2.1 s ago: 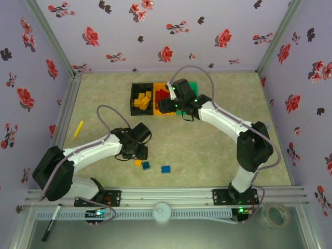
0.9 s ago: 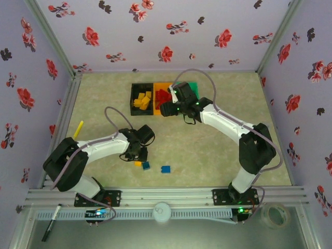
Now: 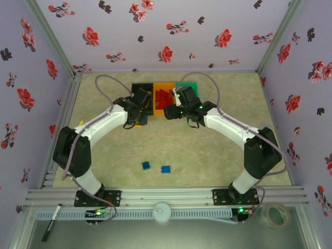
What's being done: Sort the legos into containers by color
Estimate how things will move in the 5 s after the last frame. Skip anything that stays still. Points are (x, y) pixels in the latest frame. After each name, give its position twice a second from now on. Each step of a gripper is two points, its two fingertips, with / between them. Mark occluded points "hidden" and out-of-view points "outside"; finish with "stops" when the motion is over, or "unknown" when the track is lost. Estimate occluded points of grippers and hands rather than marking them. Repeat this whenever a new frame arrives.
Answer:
yellow lego brick: (137, 125) (136, 98) (138, 95) (139, 99) (138, 102) stops
robot's left gripper: (135, 120)/(141, 120) (134, 94)/(139, 94) (136, 88)/(141, 88) (133, 89)/(143, 90) (128, 94)/(139, 94) (124, 103)/(135, 102) (123, 102)/(134, 101) stops
robot's right gripper: (168, 111)/(180, 108) (171, 111)/(183, 108) (172, 111)/(184, 108) (172, 112)/(185, 109) (162, 133)/(175, 129) (148, 157)/(161, 152) (142, 164)/(155, 159) (141, 167)/(152, 162) (142, 168)/(152, 164) (143, 168)/(151, 164) (145, 166)/(150, 164)

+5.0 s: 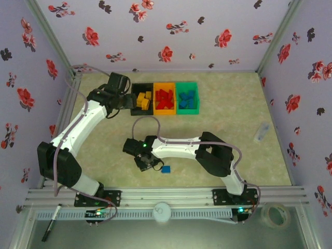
bright blue lego brick: (165, 169) (165, 169) (165, 169) (165, 169) (165, 169) (165, 169) (165, 169) (165, 162) (165, 154) (164, 146) hidden
robot's left gripper: (121, 102)/(132, 101) (122, 102)/(133, 102) (124, 107)/(135, 107) (130, 116)/(141, 117) (143, 142)/(154, 141) (153, 159)/(166, 158) (158, 168)/(172, 168) (160, 170)/(172, 170) (162, 170)/(171, 170) (163, 148)/(170, 148) (172, 109)/(179, 110)
robot's right gripper: (145, 166)/(150, 164) (154, 138)/(160, 136) (179, 104)/(184, 103) (181, 92)/(187, 92) (179, 93)/(190, 92) (182, 97)/(193, 97) (180, 103)/(192, 103) (181, 104)/(192, 104) (183, 104)/(194, 104) (193, 102)/(205, 102) (200, 106)/(213, 107)

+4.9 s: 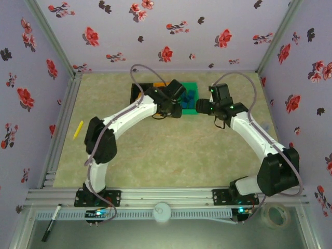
robot's left gripper: (170, 113)/(177, 114) (179, 90)/(185, 90) (178, 85)/(187, 86) (174, 83)/(188, 86) (164, 68)/(181, 72) (139, 72)/(158, 77) (88, 88)/(110, 87) (73, 123)/(91, 116) (79, 122)/(97, 116) (87, 118)/(105, 115) (87, 118)/(105, 114)
robot's right gripper: (200, 105)/(213, 107) (201, 109)/(214, 110) (201, 108)/(214, 110) (201, 109)/(215, 110) (202, 109)/(218, 111) (211, 102)/(230, 105) (227, 98)/(246, 104) (226, 104)/(245, 110) (227, 106)/(246, 111) (228, 107)/(247, 111) (223, 113)/(241, 116)

